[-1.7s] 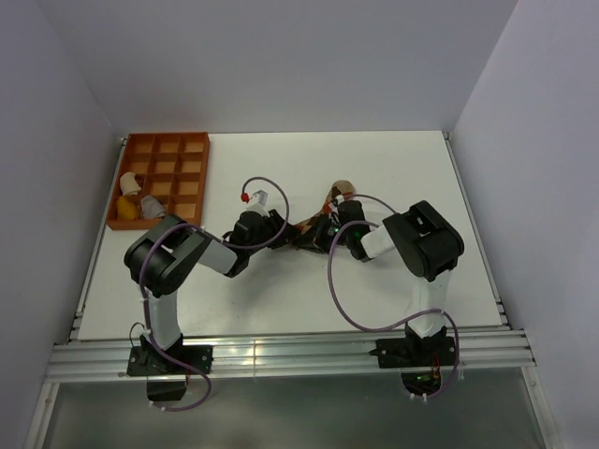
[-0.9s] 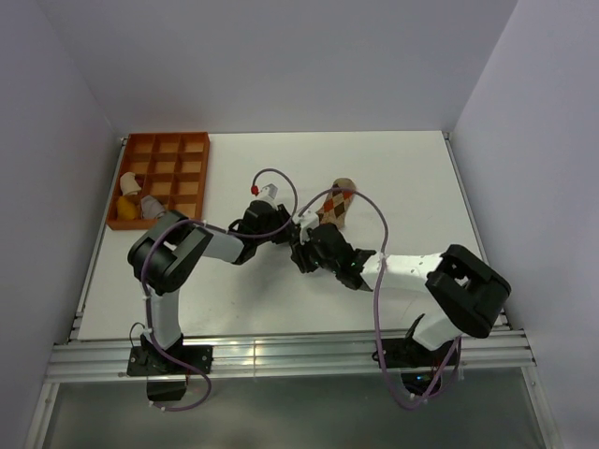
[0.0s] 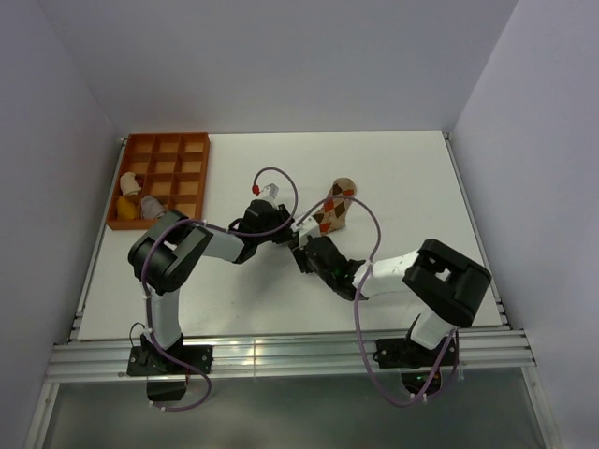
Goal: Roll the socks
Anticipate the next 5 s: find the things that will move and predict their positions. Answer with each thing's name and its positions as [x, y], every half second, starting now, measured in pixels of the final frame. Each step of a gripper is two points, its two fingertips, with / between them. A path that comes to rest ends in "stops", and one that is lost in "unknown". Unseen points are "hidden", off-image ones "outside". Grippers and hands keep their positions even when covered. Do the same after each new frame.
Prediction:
robot's left gripper: [301, 231]/[305, 230] [301, 231]/[304, 230] [300, 231]/[304, 230] [300, 231]/[304, 230] [294, 232]/[301, 229] [273, 231]/[286, 222] [279, 238]/[286, 232] [285, 235]/[290, 230] [289, 233]/[293, 230] [291, 229]/[292, 229] [285, 230]/[287, 230]
robot's right gripper: [296, 251]/[307, 245] [297, 243]/[308, 239] [294, 245]/[303, 242] [295, 243]/[302, 241] [298, 242]/[298, 242] [302, 242]/[302, 242] [300, 243]/[300, 243] [299, 244]/[299, 244] [299, 244]/[299, 244] [302, 237]/[306, 240] [310, 232]/[317, 234]

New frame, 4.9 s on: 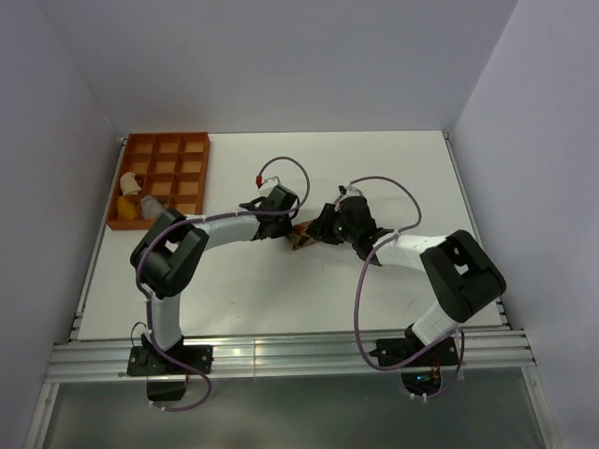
brown argyle sock: [325, 219] [318, 215] [311, 210] [310, 209] [311, 208] [311, 208] [311, 209] stops
robot's left gripper: [286, 230]/[287, 230] [284, 231]/[286, 231] [279, 232]/[280, 232] [280, 231]/[281, 231] [282, 230]/[283, 230] [282, 231]/[284, 230] [282, 231]/[284, 230] [267, 233]/[285, 227] [263, 242]/[278, 234] [275, 235]/[287, 227] [281, 233]/[289, 228]
robot's right gripper: [308, 230]/[314, 232] [311, 225]/[318, 227] [309, 233]/[316, 234] [292, 236]/[305, 234] [285, 242]/[298, 236] [285, 239]/[295, 234] [291, 238]/[291, 238] [295, 236]/[295, 236] stops

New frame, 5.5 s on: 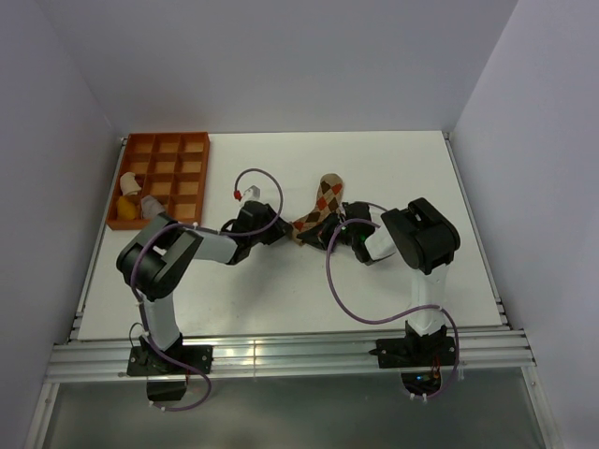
robot's left gripper: [287, 230]/[291, 227] [290, 227]/[290, 227] [283, 223]/[283, 223] [283, 224]/[283, 224] [284, 225]/[284, 225] [285, 225]/[285, 225] [285, 224]/[285, 224] [282, 225]/[285, 224] [263, 221]/[277, 214] [273, 229]/[284, 222] [284, 231]/[295, 225]
robot's right gripper: [299, 237]/[299, 237] [302, 233]/[305, 235] [295, 235]/[306, 231] [293, 244]/[305, 236] [283, 247]/[297, 235] [282, 244]/[294, 233] [289, 237]/[289, 237] [291, 237]/[291, 237] [298, 238]/[298, 238] [302, 240]/[302, 240] [302, 242]/[302, 242]

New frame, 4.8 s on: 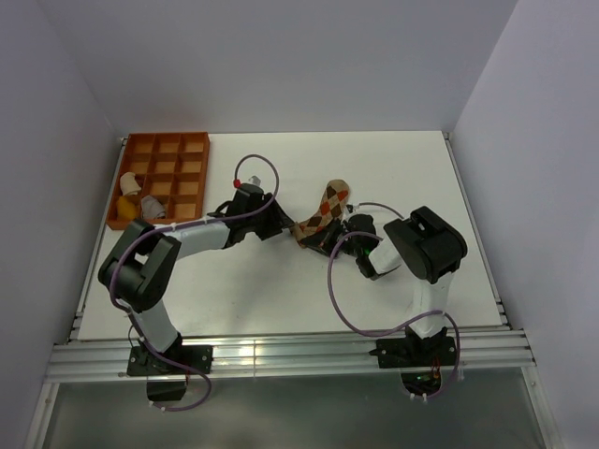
brown argyle sock: [324, 215] [324, 217] [325, 218] [324, 218] [320, 217] [310, 218] [309, 216] [309, 217] [311, 218] stops
robot's left gripper: [281, 230]/[293, 223] [284, 234]/[295, 228] [288, 236]/[297, 230] [293, 232]/[295, 231] [288, 229]/[288, 229] [280, 229]/[280, 229] [279, 231]/[279, 231] [280, 232]/[280, 232] stops
robot's right gripper: [302, 241]/[302, 241] [302, 243]/[302, 243] [303, 243]/[303, 243] [302, 243]/[302, 243] [305, 230]/[311, 233] [289, 241]/[303, 234] [283, 247]/[295, 238] [280, 244]/[292, 236] [281, 246]/[290, 240] [286, 242]/[287, 241] [286, 241]/[292, 240]

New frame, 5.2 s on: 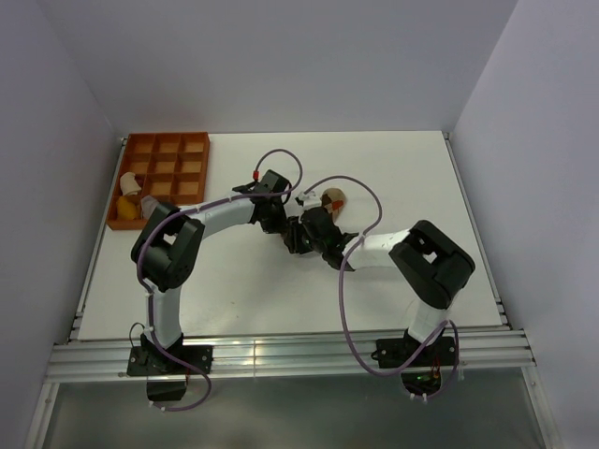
robot's left gripper: [285, 231]/[285, 231] [285, 231]/[285, 231] [285, 232]/[286, 231] [280, 234]/[289, 231] [272, 234]/[286, 227] [284, 234]/[297, 227] [286, 236]/[299, 228] [292, 233]/[301, 227] [296, 231]/[299, 230] [294, 229]/[294, 229] [283, 230]/[283, 230]
robot's right gripper: [285, 241]/[294, 238] [281, 236]/[291, 233] [288, 239]/[288, 239] [295, 240]/[295, 240] [303, 239]/[303, 239] [307, 239]/[307, 239] [306, 239]/[306, 239] [306, 239]/[306, 239] [306, 239]/[306, 239] [309, 233]/[313, 235] [293, 236]/[306, 232]

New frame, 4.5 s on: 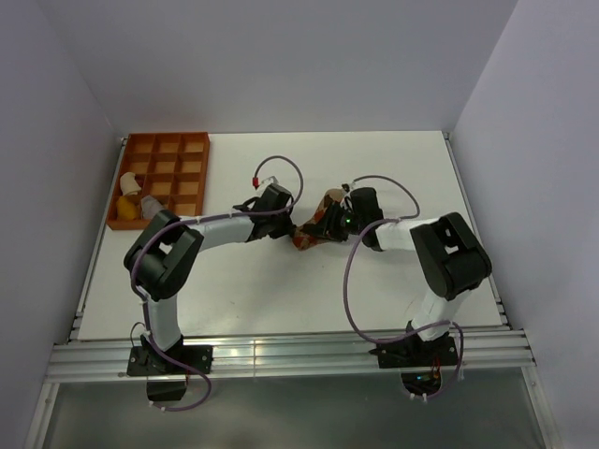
brown argyle sock: [320, 222] [315, 224] [313, 224] [312, 226] [311, 228] [309, 229] [310, 228] [310, 226] stops
robot's left gripper: [291, 229]/[291, 229] [283, 230]/[283, 230] [282, 232]/[282, 232] [283, 232]/[283, 232] [283, 233]/[283, 233] [285, 238]/[285, 238] [287, 237]/[287, 237] [287, 237]/[287, 237] [287, 237]/[287, 237] [286, 235]/[286, 235] [276, 238]/[291, 234]
robot's right gripper: [309, 232]/[314, 234] [292, 237]/[305, 233] [283, 246]/[296, 239] [307, 232]/[317, 232] [301, 220]/[311, 221] [298, 215]/[308, 217] [306, 223]/[318, 223] [289, 242]/[303, 234] [283, 253]/[296, 244] [291, 244]/[291, 244] [294, 244]/[294, 244]

